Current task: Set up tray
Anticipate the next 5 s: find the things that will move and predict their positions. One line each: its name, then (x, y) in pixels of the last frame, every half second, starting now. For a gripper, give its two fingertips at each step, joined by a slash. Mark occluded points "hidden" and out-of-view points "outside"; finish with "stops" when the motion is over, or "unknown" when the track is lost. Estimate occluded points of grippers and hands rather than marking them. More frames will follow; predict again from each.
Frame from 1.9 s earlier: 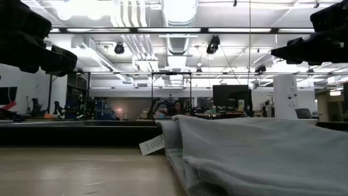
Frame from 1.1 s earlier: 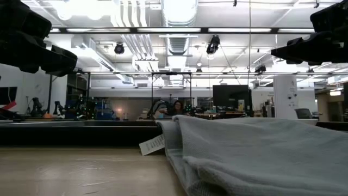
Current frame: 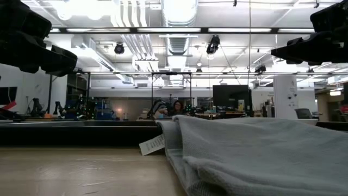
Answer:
robot's left gripper: (71, 63)/(61, 61) (71, 63)/(61, 61) (71, 63)/(61, 61) (71, 63)/(61, 61) (71, 63)/(61, 62) (71, 63)/(62, 61) (74, 45)/(65, 42) (77, 14)/(68, 10) (82, 39)/(72, 37) (62, 35)/(47, 30) outside

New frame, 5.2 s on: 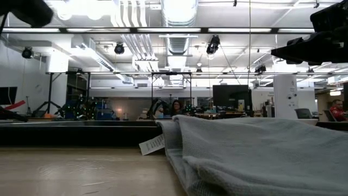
tan cup: hidden hidden hidden hidden hidden hidden hidden (58, 69) (90, 95) (101, 110) (99, 111)
robot's left gripper: outside outside outside outside outside outside (15, 48)/(15, 48) (73, 62)/(73, 62) (97, 86)/(97, 86) (97, 99)/(97, 99) (95, 100)/(95, 100)

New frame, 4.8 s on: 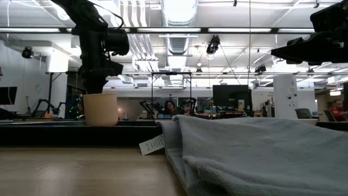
robot's left gripper: (96, 100)/(96, 100) (91, 100)/(91, 100) (91, 100)/(91, 100) (90, 100)/(90, 100) (91, 98)/(93, 98) (106, 79)/(108, 79) (108, 78)/(110, 79) (114, 72)/(114, 72) (129, 60)/(125, 60) (99, 37)/(92, 34) (89, 26)/(82, 23)

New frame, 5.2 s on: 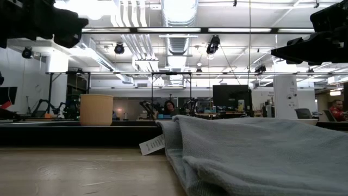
robot's left gripper: (85, 23)/(79, 19) (79, 20)/(73, 17) (81, 32)/(76, 29) (81, 37)/(76, 35) (83, 43)/(78, 42) (85, 53)/(80, 51) (84, 37)/(79, 34) (80, 28)/(75, 25) stops
robot's right gripper: (276, 53)/(270, 54) (276, 53)/(270, 54) (276, 53)/(270, 54) (276, 53)/(270, 54) (276, 53)/(270, 54) (276, 53)/(270, 54) (276, 53)/(270, 54) (275, 50)/(270, 53) (275, 48)/(270, 53) (292, 7)/(282, 16) (285, 24)/(277, 31)

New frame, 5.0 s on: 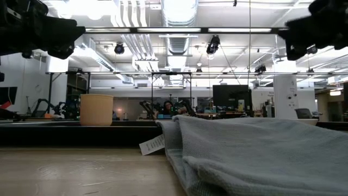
white plate: (282, 124) (282, 124) (282, 124) (282, 124) (282, 124) (282, 124) (282, 124) (271, 117) (252, 113) (231, 109) (204, 110)
robot's left gripper: (81, 30)/(76, 27) (82, 32)/(77, 28) (82, 33)/(77, 29) (82, 33)/(77, 30) (82, 33)/(77, 30) (82, 33)/(77, 30) (82, 33)/(77, 30) (82, 34)/(77, 30) (82, 34)/(77, 30) (82, 34)/(77, 30) (83, 38)/(78, 34)
robot's right gripper: (283, 28)/(276, 35) (267, 72)/(265, 73) (266, 100)/(265, 98) (268, 116)/(268, 114) (273, 126)/(273, 123) (271, 132)/(272, 129) (272, 131)/(272, 130) (263, 123)/(263, 123) (247, 107)/(247, 107) (243, 104)/(243, 104) (227, 115)/(227, 115)

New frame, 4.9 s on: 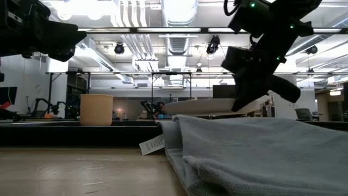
white plate: (216, 107) (170, 119) (137, 104) (110, 112) (89, 122) (87, 122) (85, 122) (84, 124) stops
robot's left gripper: (83, 36)/(77, 32) (83, 40)/(78, 36) (83, 39)/(78, 36) (84, 43)/(79, 40) (85, 47)/(80, 44) stops
robot's right gripper: (233, 111)/(232, 111) (206, 122)/(206, 122) (188, 110)/(188, 110) (163, 131)/(163, 131) (146, 128)/(146, 128) (144, 126)/(143, 126) (138, 122)/(135, 120) (140, 124)/(131, 115) (154, 103)/(144, 97) (174, 100)/(164, 96) (205, 83)/(190, 82)

